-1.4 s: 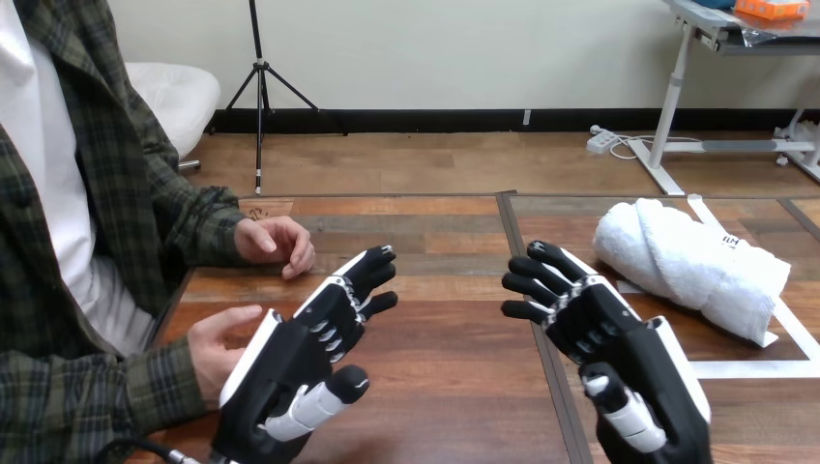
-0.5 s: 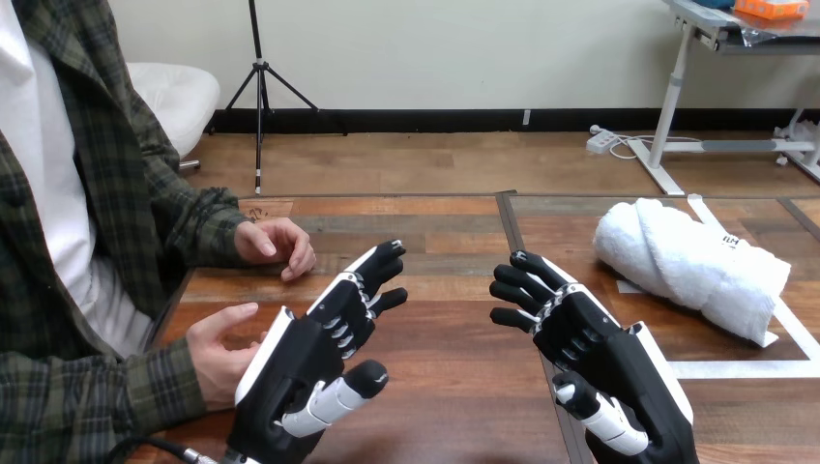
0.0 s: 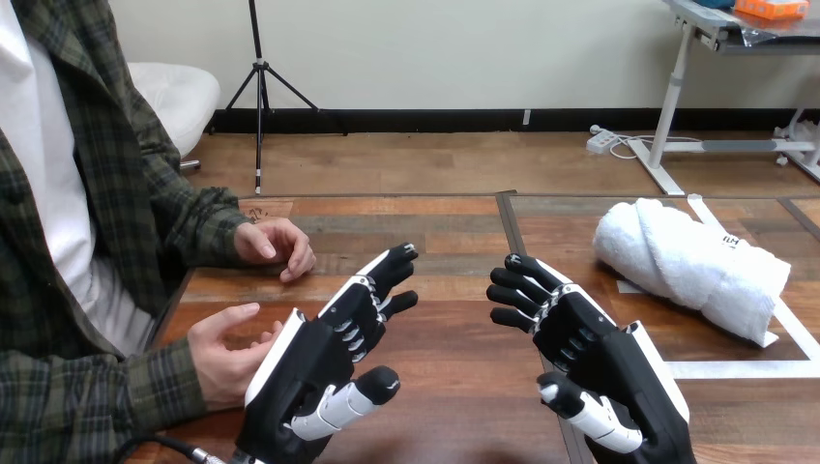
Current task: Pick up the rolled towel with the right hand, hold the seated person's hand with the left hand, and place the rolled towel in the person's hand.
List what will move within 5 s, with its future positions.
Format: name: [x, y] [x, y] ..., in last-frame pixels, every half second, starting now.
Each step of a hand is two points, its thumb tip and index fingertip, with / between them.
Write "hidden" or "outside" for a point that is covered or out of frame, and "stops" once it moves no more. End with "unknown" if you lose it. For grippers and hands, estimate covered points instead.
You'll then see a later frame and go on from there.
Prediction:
left robot hand: [393, 381]/[413, 247] [399, 385]/[419, 250] [405, 389]/[426, 252] [409, 390]/[430, 253] [408, 391]/[430, 252] [405, 394]/[425, 251] [399, 400]/[416, 251] [393, 406]/[407, 250] [386, 413]/[398, 254] [379, 420]/[392, 260] [376, 424]/[393, 256]
right robot hand: [543, 383]/[510, 260] [559, 347]/[547, 225] [575, 310]/[585, 189] [580, 270]/[612, 148] [573, 231]/[625, 106] [579, 213]/[638, 91] [595, 206]/[652, 99] [611, 199]/[666, 108] [621, 206]/[678, 131] [624, 235]/[683, 175] [630, 251]/[689, 197]

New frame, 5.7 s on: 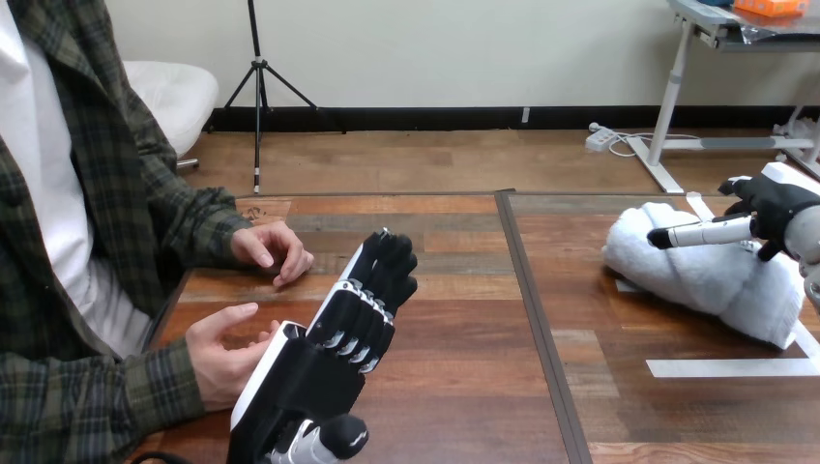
rolled white towel: [703, 272] [701, 270] [699, 272] [692, 271] [662, 269] [623, 263] [606, 264] stops
left robot hand: [359, 436]/[386, 232] [356, 449]/[393, 233] [352, 451]/[393, 240] [347, 447]/[387, 238] [348, 446]/[387, 236] [346, 448]/[385, 240] [344, 452]/[383, 248] [347, 452]/[382, 251] [348, 452]/[381, 250] [352, 454]/[382, 251] [359, 456]/[389, 256]
right robot hand: [648, 237]/[721, 187] [656, 251]/[729, 199] [655, 258]/[728, 204] [642, 261]/[710, 212] [619, 251]/[677, 204] [584, 254]/[631, 206] [569, 275]/[610, 225] [569, 292]/[606, 242] [574, 303]/[607, 258] [580, 306]/[607, 267] [586, 312]/[605, 276]

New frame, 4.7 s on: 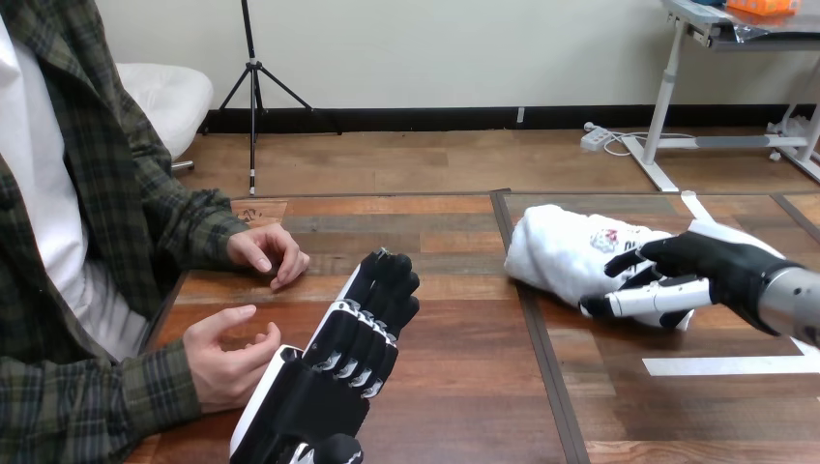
left robot hand: [354, 455]/[383, 251] [362, 456]/[393, 259] [371, 457]/[402, 266] [382, 458]/[413, 275] [400, 457]/[428, 284] [414, 454]/[443, 290] [419, 452]/[447, 292] [421, 450]/[449, 291] [420, 446]/[449, 291] [416, 444]/[443, 293] [411, 446]/[437, 294]
right robot hand: [582, 305]/[607, 269] [589, 317]/[604, 280] [595, 328]/[601, 291] [606, 333]/[602, 296] [633, 302]/[625, 269] [661, 238]/[665, 212] [680, 160]/[699, 133] [688, 91]/[712, 60] [683, 36]/[708, 14] [672, 13]/[698, 0] [656, 68]/[684, 37]

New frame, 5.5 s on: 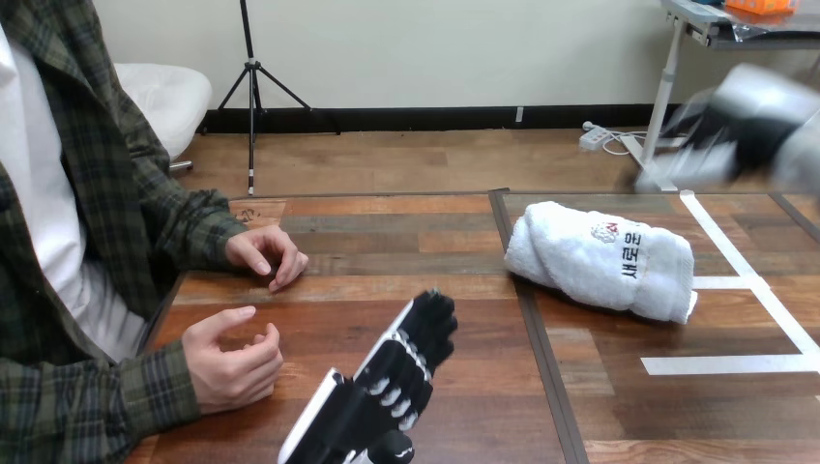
rolled white towel: [601, 261] [583, 263] [542, 267] [521, 277] stops
left robot hand: [405, 449]/[432, 292] [416, 450]/[450, 255] [415, 448]/[452, 255] [417, 447]/[453, 256] [418, 447]/[454, 257] [418, 447]/[455, 258] [419, 446]/[456, 259] [421, 446]/[460, 264] [423, 445]/[464, 268] stops
right robot hand: [630, 182]/[664, 128] [548, 278]/[573, 232] [523, 296]/[531, 249] [515, 332]/[510, 291] [526, 380]/[514, 344] [546, 401]/[528, 373] [578, 410]/[551, 388] [600, 411]/[576, 392] [620, 406]/[598, 394] [631, 397]/[609, 390] [639, 388]/[615, 387]

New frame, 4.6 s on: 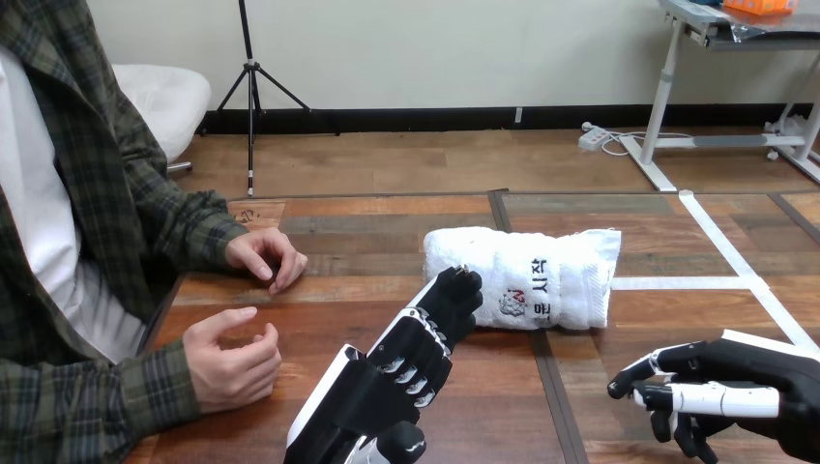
left robot hand: [418, 442]/[465, 268] [418, 442]/[465, 269] [419, 443]/[465, 269] [419, 443]/[464, 270] [419, 443]/[464, 270] [419, 441]/[464, 269] [419, 438]/[464, 269] [422, 437]/[467, 267] [426, 436]/[470, 266] [423, 436]/[470, 262] [412, 433]/[467, 247]
right robot hand: [633, 395]/[611, 390] [641, 386]/[616, 386] [641, 386]/[618, 388] [627, 334]/[623, 315] [612, 288]/[625, 259] [591, 232]/[614, 170] [571, 154]/[594, 59] [561, 128]/[586, 32] [550, 103]/[578, 5] [548, 147]/[567, 53] [555, 209]/[571, 124]

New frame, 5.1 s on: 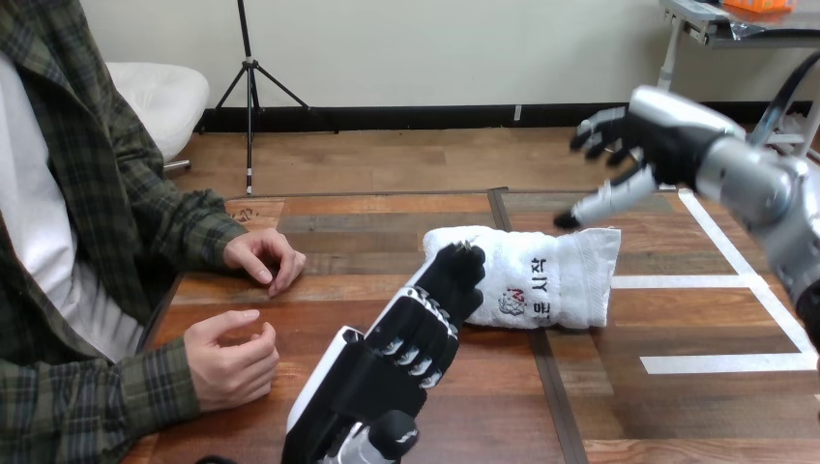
rolled white towel: [520, 277] [516, 277] [515, 277] [515, 277] [515, 277] [514, 278] [514, 278] [514, 281] [514, 283] [516, 292] [516, 296]
left robot hand: [410, 432]/[466, 244] [393, 430]/[457, 231] [382, 433]/[452, 220] [381, 447]/[473, 232] [382, 460]/[486, 237] [387, 462]/[492, 237] [395, 462]/[496, 236] [391, 462]/[493, 233] [387, 462]/[489, 231] [369, 462]/[477, 228] [354, 462]/[466, 228]
right robot hand: [556, 222]/[573, 138] [554, 255]/[572, 178] [550, 279]/[567, 204] [540, 295]/[556, 220] [528, 302]/[543, 227] [519, 314]/[537, 235] [515, 317]/[536, 238] [515, 320]/[534, 239] [515, 324]/[533, 240] [517, 330]/[529, 244] [515, 331]/[525, 246]

